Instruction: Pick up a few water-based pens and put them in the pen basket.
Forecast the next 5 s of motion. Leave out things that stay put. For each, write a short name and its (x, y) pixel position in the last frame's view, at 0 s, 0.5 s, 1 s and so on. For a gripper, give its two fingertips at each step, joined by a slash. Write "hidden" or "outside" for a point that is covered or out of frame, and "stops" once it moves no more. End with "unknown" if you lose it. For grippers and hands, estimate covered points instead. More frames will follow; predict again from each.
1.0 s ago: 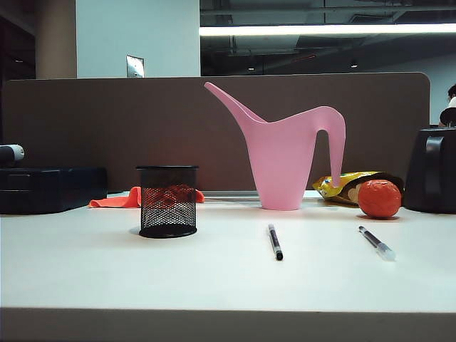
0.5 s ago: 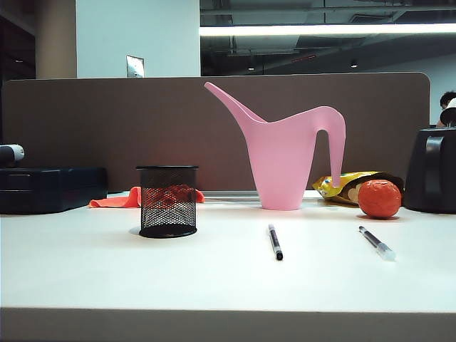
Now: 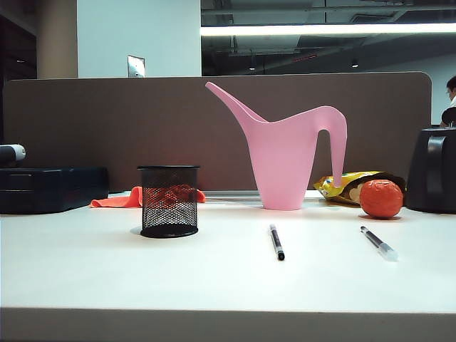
pen with frosted clear cap: (377, 243) (377, 243) (377, 243) (377, 243) (381, 241) (315, 164) (241, 83) (205, 98) (180, 141) (163, 190) (162, 190)
robot's right gripper: outside outside (349, 194)/(393, 203) (349, 231)/(392, 238) (363, 240)/(367, 240) (297, 151)/(300, 153) (221, 44)/(224, 46) (184, 71)/(187, 72) (165, 112)/(168, 114) (165, 91)/(167, 93) (228, 115)/(230, 116)

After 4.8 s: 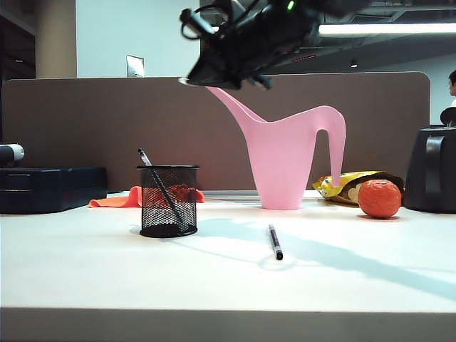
pen with black end: (276, 242) (276, 242) (276, 242) (276, 242) (272, 217) (247, 165) (202, 87) (183, 111) (168, 162) (162, 187) (162, 187)
robot's right gripper: (186, 80)/(188, 81) (248, 150)/(255, 152) (253, 193)/(278, 196) (260, 235)/(282, 237) (264, 236)/(269, 236) (239, 154)/(243, 155) (196, 76)/(199, 78) (176, 98)/(179, 100) (167, 117)/(181, 126) (198, 83)/(199, 84) (292, 88)/(294, 89)

